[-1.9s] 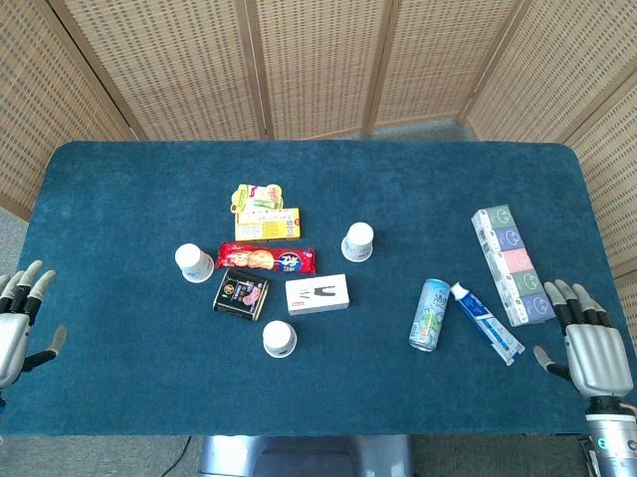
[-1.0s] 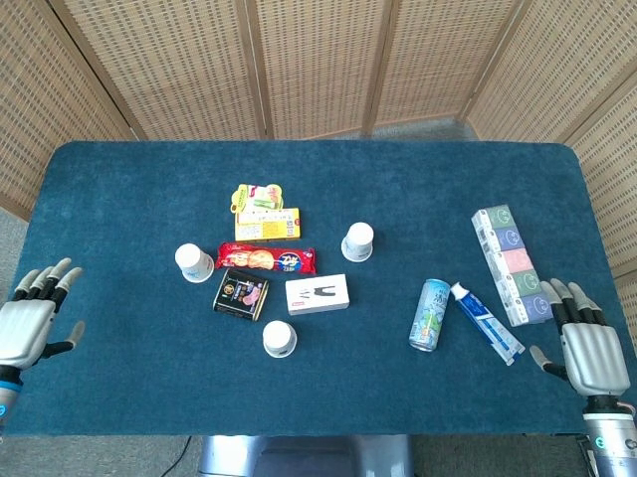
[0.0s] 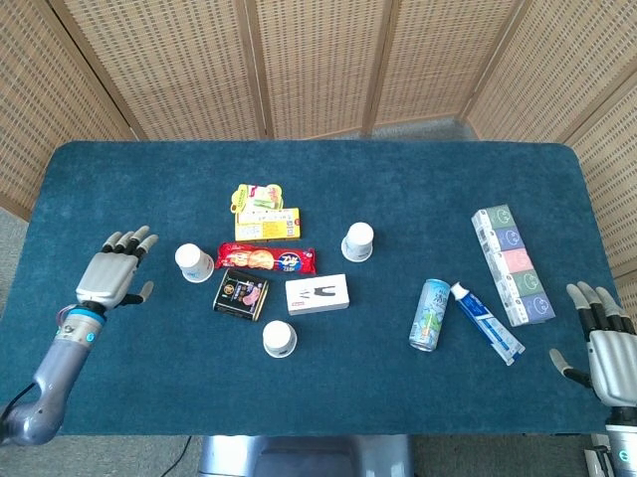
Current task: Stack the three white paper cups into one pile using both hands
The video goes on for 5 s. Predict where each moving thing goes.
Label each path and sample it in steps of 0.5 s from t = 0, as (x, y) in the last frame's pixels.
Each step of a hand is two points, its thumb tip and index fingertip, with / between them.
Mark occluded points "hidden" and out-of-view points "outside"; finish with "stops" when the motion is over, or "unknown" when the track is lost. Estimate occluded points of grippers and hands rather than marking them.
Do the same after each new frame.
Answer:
white paper cup: (194, 262) (194, 262) (195, 263) (189, 265) (191, 270) (233, 301) (265, 318) (277, 329) (279, 335) (276, 338) (274, 339)
left robot hand: (150, 283)/(156, 236) (184, 280)/(194, 236) (199, 278)/(213, 236) (194, 274)/(205, 245) (193, 278)/(206, 247) (232, 314)/(253, 281) (265, 332)/(287, 302) (276, 340)/(301, 312) (276, 345)/(307, 310) (250, 333)/(280, 291) (202, 313)/(225, 263)
right robot hand: (552, 351)/(569, 286) (557, 353)/(576, 289) (561, 356)/(582, 291) (559, 354)/(580, 290) (552, 351)/(570, 287) (541, 352)/(555, 288) (546, 355)/(562, 291) (548, 357)/(566, 293) (548, 357)/(566, 292) (547, 355)/(563, 291) (541, 351)/(555, 287)

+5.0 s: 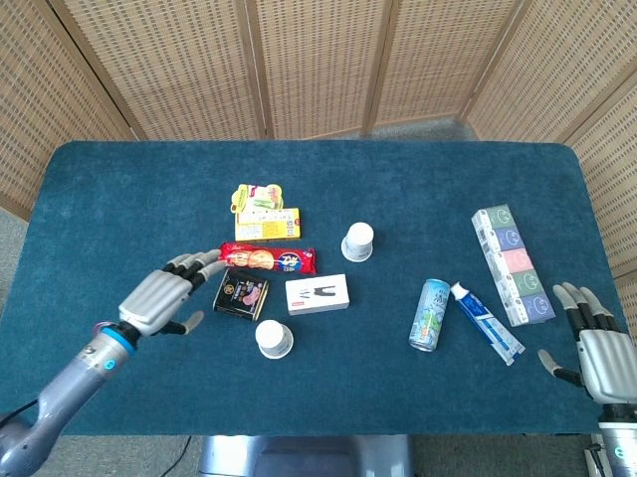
white paper cup: (357, 241) (357, 241) (357, 241) (357, 241) (357, 241) (357, 241) (357, 243) (356, 245) (358, 252) (361, 275) (350, 310)
left robot hand: (202, 313)/(225, 263) (155, 317)/(174, 263) (131, 320)/(146, 264) (121, 320)/(133, 263) (111, 323)/(122, 265) (105, 325)/(115, 267) (97, 324)/(105, 267) (97, 325)/(105, 267) (99, 323)/(106, 266) (97, 320)/(103, 263) (94, 310)/(100, 253)
right robot hand: (541, 351)/(555, 287) (500, 327)/(503, 261) (426, 304)/(411, 241) (393, 285)/(375, 228) (375, 268)/(356, 215) (355, 263)/(335, 214) (357, 259)/(341, 222) (356, 260)/(345, 233) (363, 265)/(348, 240) (366, 289)/(348, 264) (358, 325)/(338, 298)

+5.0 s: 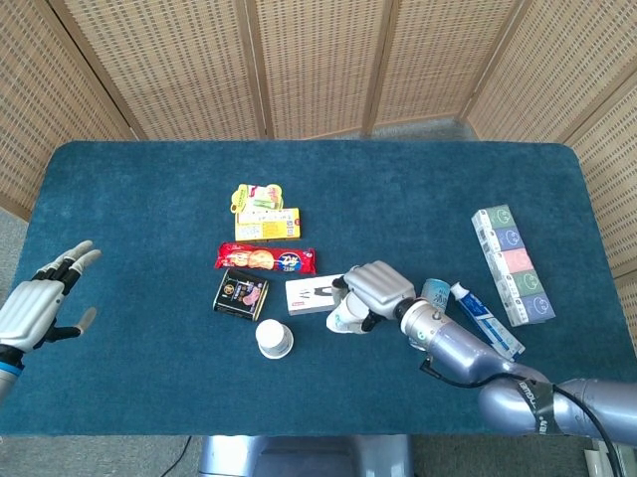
white paper cup: (349, 312) (324, 332) (308, 331) (294, 328) (282, 329) (274, 334) stops
left robot hand: (94, 309)/(99, 252) (93, 303)/(98, 245) (93, 301)/(97, 244) (94, 299)/(97, 243) (84, 302)/(86, 245) (79, 304)/(81, 247) (80, 305)/(82, 248) (79, 306)/(82, 249) stops
right robot hand: (357, 327)/(337, 300) (334, 347)/(310, 319) (317, 346)/(293, 317) (303, 345)/(277, 314) (294, 345)/(265, 315) (287, 348)/(257, 318) (283, 352)/(251, 320) (285, 350)/(248, 312) (297, 327)/(265, 286) (364, 268)/(344, 216) (454, 259)/(449, 197)

